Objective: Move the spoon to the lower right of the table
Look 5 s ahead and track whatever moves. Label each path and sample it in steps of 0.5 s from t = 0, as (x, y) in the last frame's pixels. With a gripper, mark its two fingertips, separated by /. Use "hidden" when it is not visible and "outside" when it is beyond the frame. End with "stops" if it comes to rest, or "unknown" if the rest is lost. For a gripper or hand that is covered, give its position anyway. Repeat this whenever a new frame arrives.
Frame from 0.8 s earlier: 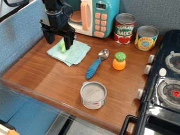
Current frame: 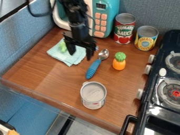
blue-handled spoon: (97, 64) (97, 64) (98, 64) (97, 59) (93, 73) (97, 101) (100, 103) (103, 100) (109, 107) (108, 111) (92, 110)
short silver tin can: (93, 95) (93, 95) (93, 95) (93, 95) (93, 95) (93, 95) (93, 95) (93, 95) (93, 95) (92, 95) (84, 93)
black robot gripper: (72, 54)/(89, 60) (82, 68)/(99, 73) (87, 72)/(95, 76) (85, 67)/(94, 71) (79, 85)/(88, 90) (79, 114)/(90, 121) (83, 115)/(94, 121) (87, 111)/(99, 116) (92, 118)/(103, 125) (91, 121)/(102, 129) (75, 120)/(87, 127)

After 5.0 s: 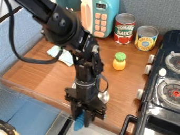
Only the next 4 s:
blue-handled spoon: (92, 110) (79, 96) (75, 87) (71, 78) (80, 82) (92, 88) (102, 91) (108, 88) (107, 94)
short silver tin can: (84, 93) hidden hidden (63, 83) stops
black robot gripper: (75, 120)/(87, 127) (63, 105)/(74, 109) (59, 96)/(70, 101) (55, 87)/(66, 92) (65, 91)/(75, 96) (79, 97)/(89, 102) (89, 100)/(99, 106) (95, 96)/(106, 102) (94, 104)/(104, 109)

